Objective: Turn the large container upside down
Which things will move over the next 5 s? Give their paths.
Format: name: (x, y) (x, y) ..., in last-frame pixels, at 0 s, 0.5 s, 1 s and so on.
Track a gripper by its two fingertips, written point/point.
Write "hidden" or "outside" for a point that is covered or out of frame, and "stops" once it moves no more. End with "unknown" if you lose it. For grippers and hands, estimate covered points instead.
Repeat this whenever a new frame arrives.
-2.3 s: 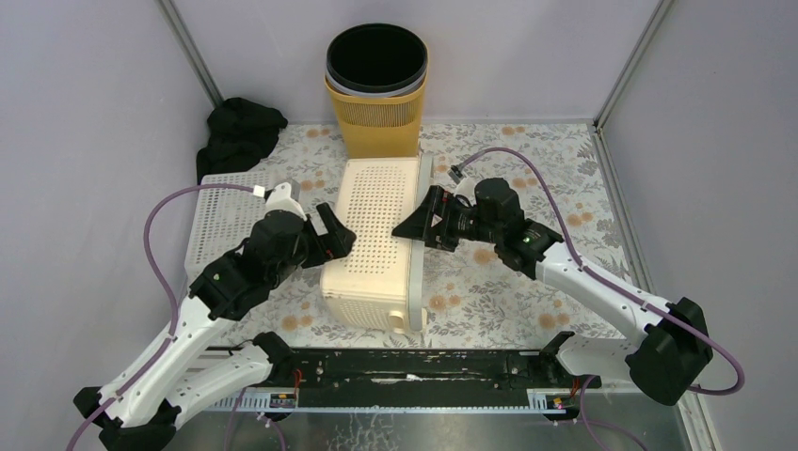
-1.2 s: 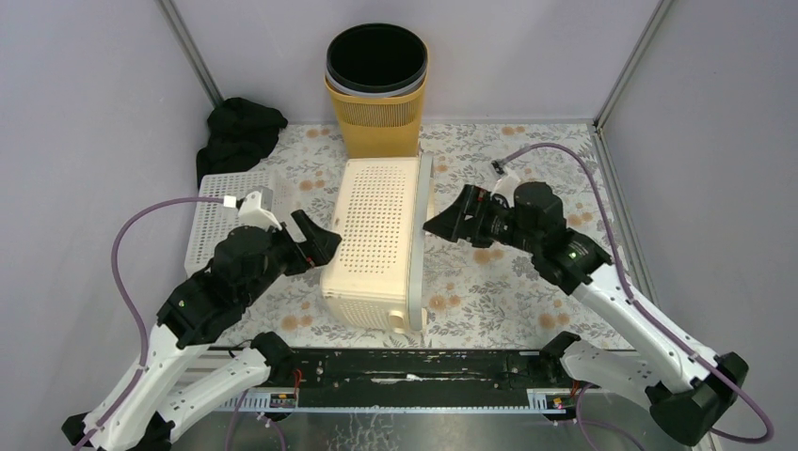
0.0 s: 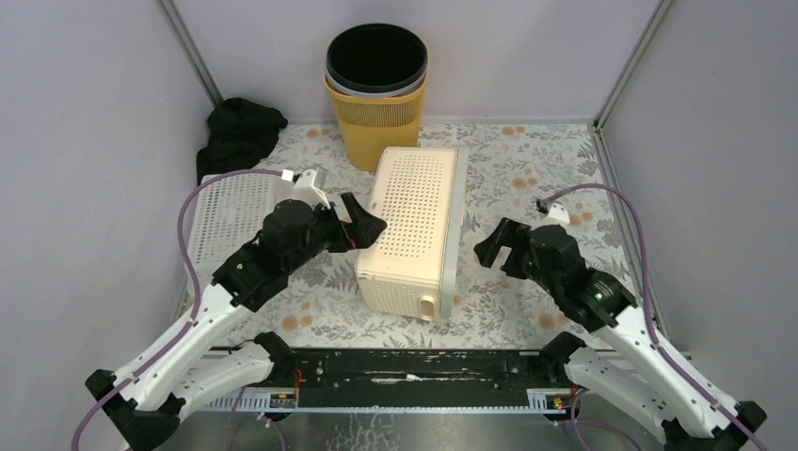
robot's left gripper: (355, 225)/(386, 222) (348, 232)/(380, 228) (349, 233)/(381, 229) (348, 233)/(380, 228) (346, 235)/(378, 231) (347, 236)/(378, 231) (343, 228)/(376, 224) (330, 226)/(364, 222) (324, 232)/(358, 227) stops
robot's right gripper: (477, 246)/(509, 256) (470, 232)/(504, 241) (467, 221)/(502, 228) (451, 198)/(486, 205) (444, 204)/(477, 212) (464, 233)/(500, 241) (478, 217)/(513, 227) (442, 195)/(466, 207) (427, 201)/(441, 218) (423, 200)/(434, 216) (421, 201)/(428, 214)

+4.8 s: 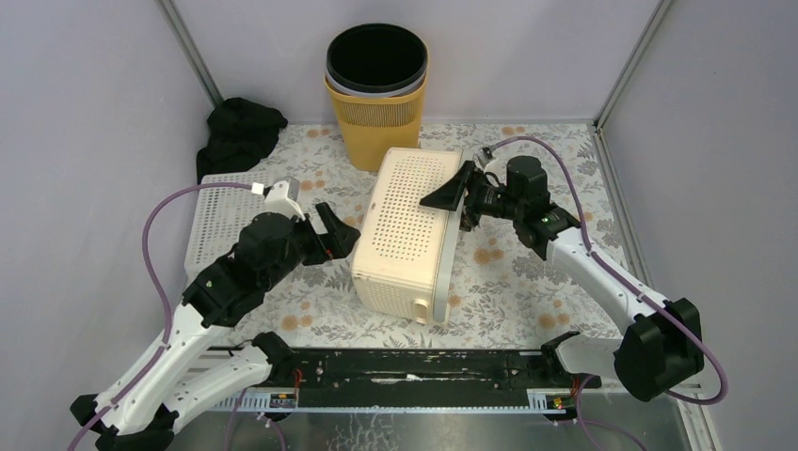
large cream perforated basket: (410, 234) (408, 234) (409, 234) (410, 234) (382, 226) (348, 217) (333, 216) (335, 218) (339, 219) (346, 217) (351, 217)
robot's left gripper: (325, 237)/(359, 231) (328, 237)/(362, 232) (329, 237)/(364, 231) (330, 237)/(365, 232) (301, 199)/(336, 194) (293, 209)/(328, 203) (300, 213)/(335, 207) (301, 213)/(337, 206) (305, 215)/(342, 208) (320, 213)/(356, 207) (334, 215)/(368, 210)
robot's right gripper: (422, 200)/(431, 215) (419, 200)/(425, 213) (422, 211)/(426, 221) (422, 215)/(422, 217) (403, 201)/(403, 203) (355, 191)/(354, 193) (343, 201)/(342, 203) (347, 206)/(346, 208) (369, 212)/(368, 214) (382, 222)/(379, 233) (392, 230)/(390, 243)

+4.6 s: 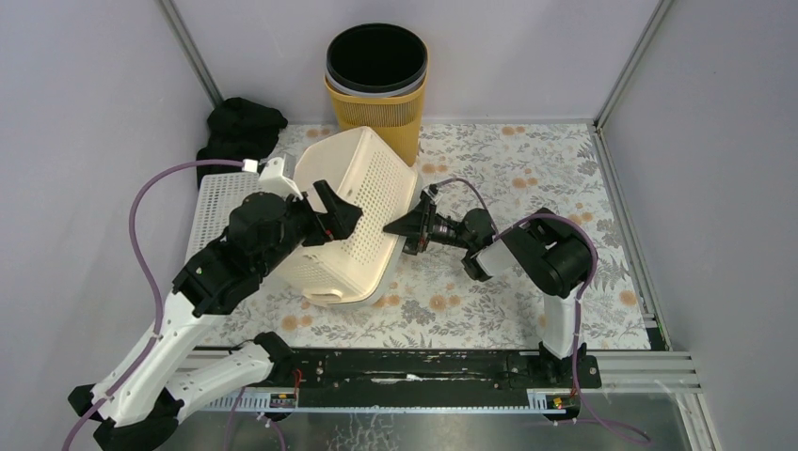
large cream perforated basket: (348, 217) (352, 217) (354, 218) (355, 218) (354, 216) (354, 215) (357, 215) (361, 216) (367, 220) (374, 226) (375, 227)
robot's left gripper: (325, 214)/(360, 209) (334, 215)/(368, 210) (335, 217)/(369, 212) (335, 220)/(369, 215) (333, 221)/(368, 216) (331, 223)/(365, 219) (333, 224)/(366, 220) (332, 228)/(366, 223) (332, 228)/(366, 223) (332, 229)/(366, 225) (326, 225)/(362, 218)
robot's right gripper: (384, 227)/(382, 239) (392, 230)/(390, 243) (393, 234)/(391, 246) (396, 238)/(396, 245) (395, 236)/(395, 242) (395, 233)/(396, 239) (398, 231)/(398, 237) (407, 237)/(408, 242) (416, 242)/(417, 248) (429, 251)/(431, 263) (437, 250)/(441, 265)

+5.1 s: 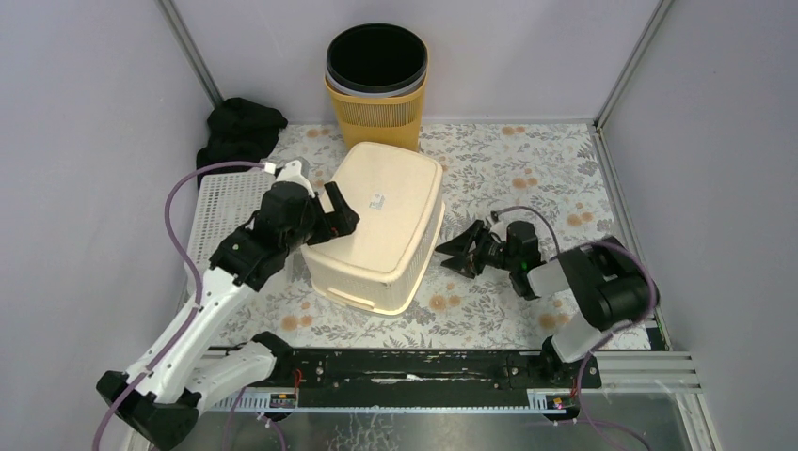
large cream perforated basket: (375, 227) (375, 227) (402, 219) (458, 216) (480, 216) (480, 216) (490, 208) (503, 199) (527, 181) (553, 164) (555, 163)
robot's left gripper: (322, 223)/(357, 214) (303, 207)/(338, 195) (343, 196)/(375, 186) (427, 167)/(457, 164) (413, 139)/(445, 137) (348, 146)/(382, 140) (321, 162)/(357, 155) (312, 165)/(349, 157) stops
robot's right gripper: (437, 248)/(442, 262) (444, 232)/(457, 241) (452, 230)/(466, 238) (469, 236)/(488, 244) (472, 226)/(491, 230) (431, 230)/(450, 226) (381, 278)/(399, 261) (401, 274)/(420, 258) (426, 195)/(449, 188) (447, 166)/(469, 164) (454, 154)/(479, 153)

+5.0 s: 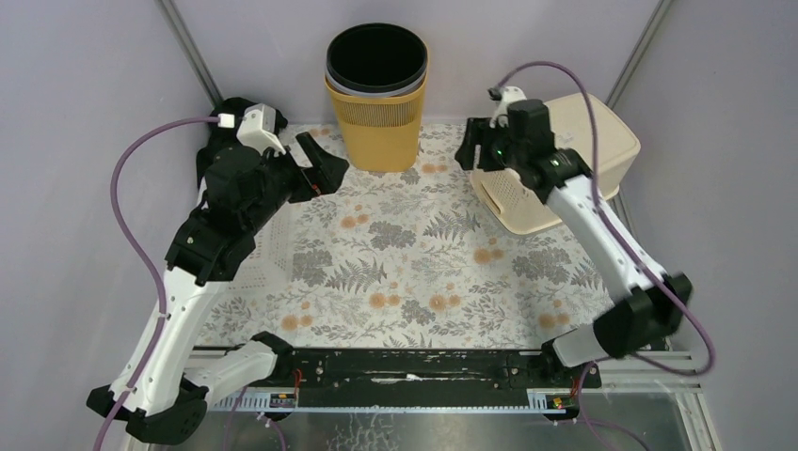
large cream perforated basket: (555, 163) (555, 163) (555, 163) (555, 163) (550, 149) (545, 133) stops
robot's left gripper: (308, 168)/(345, 160) (318, 171)/(354, 163) (313, 176)/(350, 169) (313, 178)/(350, 172) (312, 178)/(349, 172) (311, 174)/(348, 167) (308, 175)/(346, 168) (321, 213)/(355, 206) (343, 238)/(372, 230) (367, 250)/(396, 245) (375, 253)/(405, 250)
robot's right gripper: (457, 155)/(483, 154) (511, 205)/(544, 216) (541, 212)/(564, 234) (544, 211)/(554, 231) (533, 190)/(538, 208) (521, 168)/(523, 187) (538, 165)/(539, 185) (516, 161)/(528, 182) (451, 187)/(473, 202) (443, 230)/(468, 241) (444, 236)/(469, 248)

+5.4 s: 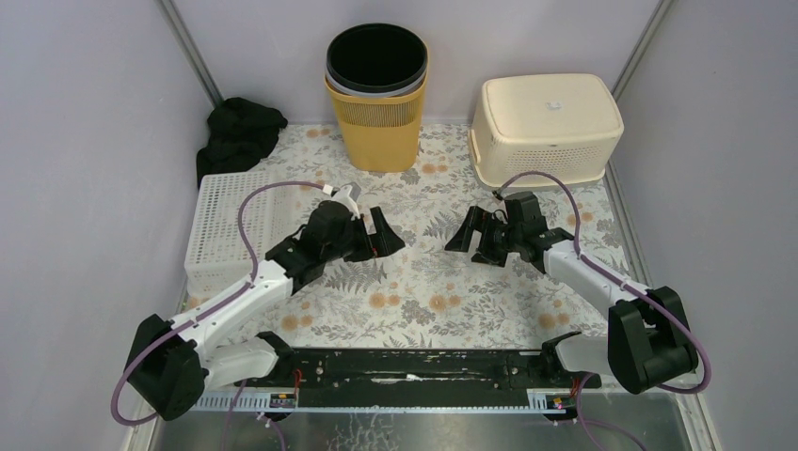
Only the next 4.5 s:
robot's left gripper: (377, 248)/(405, 243) (375, 248)/(404, 241) (374, 252)/(402, 245) (373, 253)/(401, 247) (373, 254)/(401, 247) (373, 255)/(401, 248) (373, 255)/(401, 248) (373, 254)/(402, 247) (379, 241)/(407, 234) (381, 181)/(409, 172)
robot's right gripper: (446, 247)/(471, 259) (445, 248)/(469, 260) (445, 254)/(469, 266) (445, 255)/(469, 267) (444, 256)/(468, 268) (443, 257)/(467, 269) (443, 258)/(467, 271) (442, 253)/(466, 266) (438, 226)/(461, 239) (433, 150)/(461, 161)

